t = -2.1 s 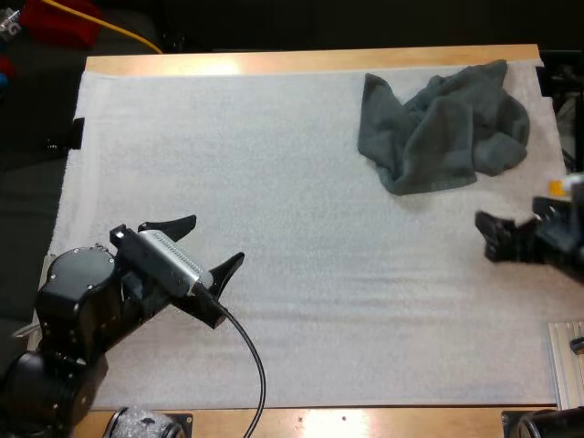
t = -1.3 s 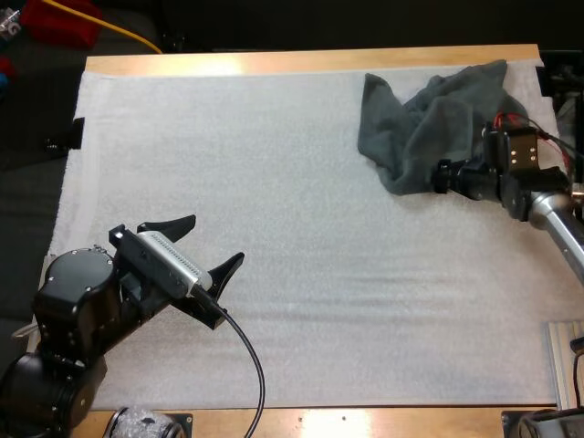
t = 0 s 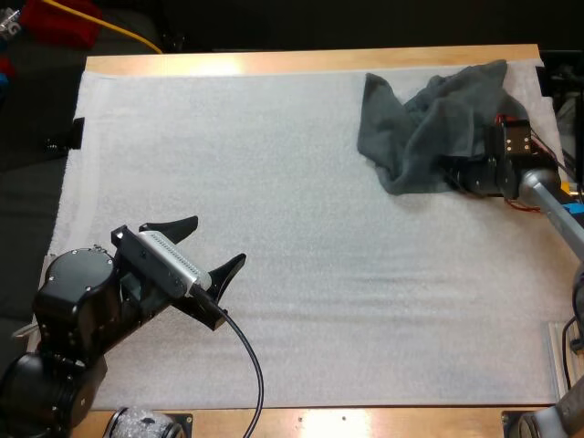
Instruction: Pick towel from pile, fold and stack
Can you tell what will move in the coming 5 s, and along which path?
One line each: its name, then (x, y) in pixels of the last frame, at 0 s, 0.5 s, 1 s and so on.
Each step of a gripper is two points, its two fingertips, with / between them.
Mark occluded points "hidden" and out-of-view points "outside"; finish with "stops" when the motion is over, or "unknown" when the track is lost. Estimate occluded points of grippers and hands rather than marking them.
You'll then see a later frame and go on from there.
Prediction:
dark gray towel: (416, 144) (412, 145) (380, 147) (348, 149) (328, 172) (326, 226) (329, 251) stops
robot's left gripper: (198, 225)/(240, 253) (198, 225)/(241, 253) (199, 226)/(241, 253) (210, 241)/(248, 269) (212, 242)/(249, 271) (212, 246)/(249, 274) (217, 255)/(254, 279) (241, 272)/(273, 284) (258, 264)/(289, 271) (273, 275)/(301, 277) (286, 283)/(310, 282)
robot's right gripper: (455, 176)/(467, 177) (448, 176)/(449, 176) (406, 183)/(407, 182) (355, 136)/(356, 135) (314, 91)/(315, 90) (336, 236)/(337, 235) (404, 271)/(406, 270) (407, 274)/(409, 273) stops

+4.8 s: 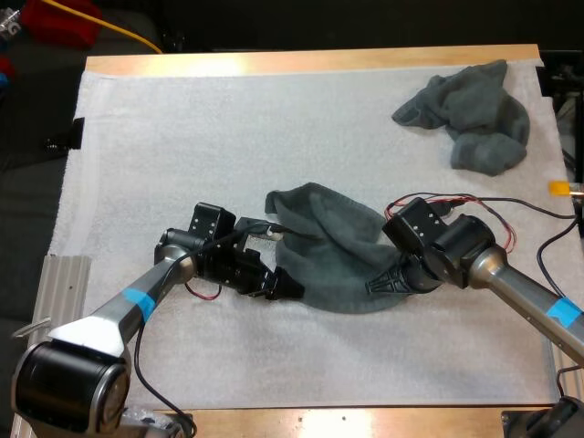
dark gray towel: (332, 253) (332, 253) (334, 255) (339, 251) (343, 251) (349, 287) (347, 326) (340, 315) (340, 291) (339, 271) (345, 253)
robot's left gripper: (283, 283)/(308, 282) (290, 283)/(311, 282) (298, 290)/(298, 290) (285, 275)/(285, 275) (266, 234)/(266, 234) (274, 290)/(274, 290) (266, 330)/(266, 330) (267, 293)/(267, 293) (271, 257)/(271, 257) (262, 217)/(262, 217) (253, 188)/(253, 188)
robot's right gripper: (408, 275)/(410, 274) (408, 275)/(410, 274) (407, 276)/(410, 274) (400, 250)/(401, 249) (414, 219)/(416, 218) (420, 270)/(422, 269) (416, 312)/(418, 310) (394, 276)/(395, 275) (388, 232)/(389, 232) (377, 200)/(378, 201) (390, 169)/(391, 170)

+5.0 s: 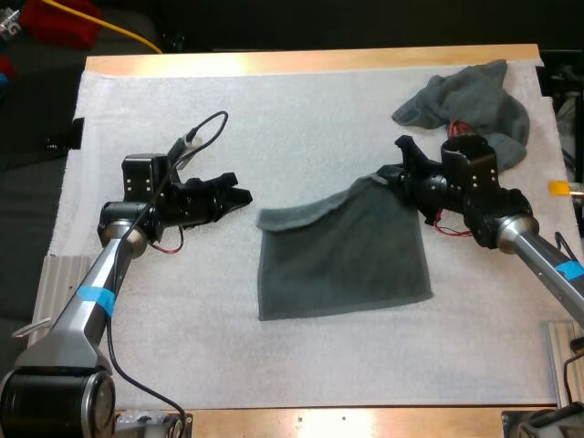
robot's left gripper: (253, 188)/(253, 188) (254, 187)/(266, 164) (256, 190)/(269, 175) (230, 216)/(256, 213) (238, 240)/(269, 246) (240, 263)/(274, 275) stops
robot's right gripper: (390, 169)/(391, 170) (379, 116)/(393, 136) (365, 122)/(379, 134) (369, 162)/(394, 163) (379, 196)/(392, 193) (362, 232)/(363, 231) (356, 224)/(357, 223) (345, 223)/(345, 223) (342, 231)/(343, 231) (337, 229)/(337, 229) (334, 228)/(335, 228)

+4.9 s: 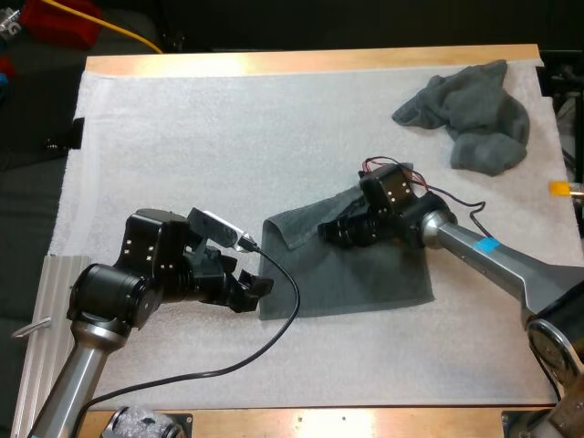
robot's left gripper: (240, 263)/(274, 275) (240, 263)/(274, 275) (244, 265)/(277, 277) (244, 265)/(277, 278) (244, 265)/(277, 278) (244, 265)/(277, 278) (243, 270)/(276, 282) (227, 297)/(261, 312) (212, 330)/(246, 346) stops
robot's right gripper: (336, 230)/(336, 230) (331, 219)/(332, 219) (327, 191)/(327, 191) (316, 170)/(316, 170) (331, 165)/(343, 162) (366, 200)/(400, 185) (421, 242)/(460, 222) (448, 282)/(487, 263) (462, 287)/(503, 272) (469, 276)/(505, 272) (444, 283)/(474, 284)

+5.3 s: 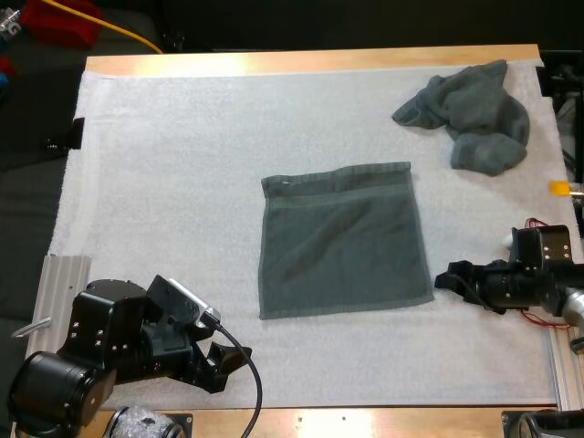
dark gray towel: (343, 241) (343, 241) (343, 241) (343, 241) (343, 241) (343, 241) (343, 241) (343, 241) (345, 244) (349, 264) (350, 279)
robot's left gripper: (215, 330)/(249, 347) (223, 322)/(257, 330) (223, 321)/(258, 329) (227, 323)/(261, 331) (223, 301)/(259, 308) (238, 309)/(270, 305) (255, 307)/(285, 298) (274, 308)/(300, 297) (287, 312)/(289, 311) (303, 329)/(303, 329) (293, 346)/(294, 346)
robot's right gripper: (441, 285)/(470, 288) (436, 285)/(463, 291) (413, 290)/(439, 294) (411, 283)/(431, 288) (426, 286)/(427, 287) (427, 287)/(428, 288) (425, 288)/(426, 288) (425, 288)/(426, 288) (427, 290)/(428, 290) (430, 303)/(431, 303) (421, 328)/(423, 328)

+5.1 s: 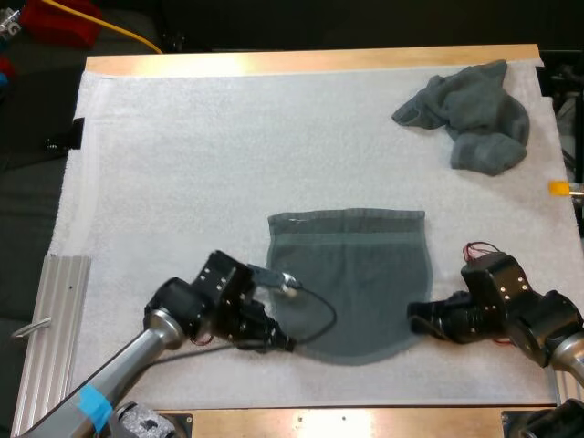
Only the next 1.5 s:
dark gray towel: (350, 282) (348, 261) (348, 248) (348, 245)
robot's left gripper: (292, 337)/(293, 337) (289, 278)/(289, 278) (286, 233)/(287, 233) (280, 225)/(309, 218)
robot's right gripper: (417, 320)/(419, 320) (394, 260)/(395, 260) (411, 228)/(412, 229) (407, 204)/(417, 212)

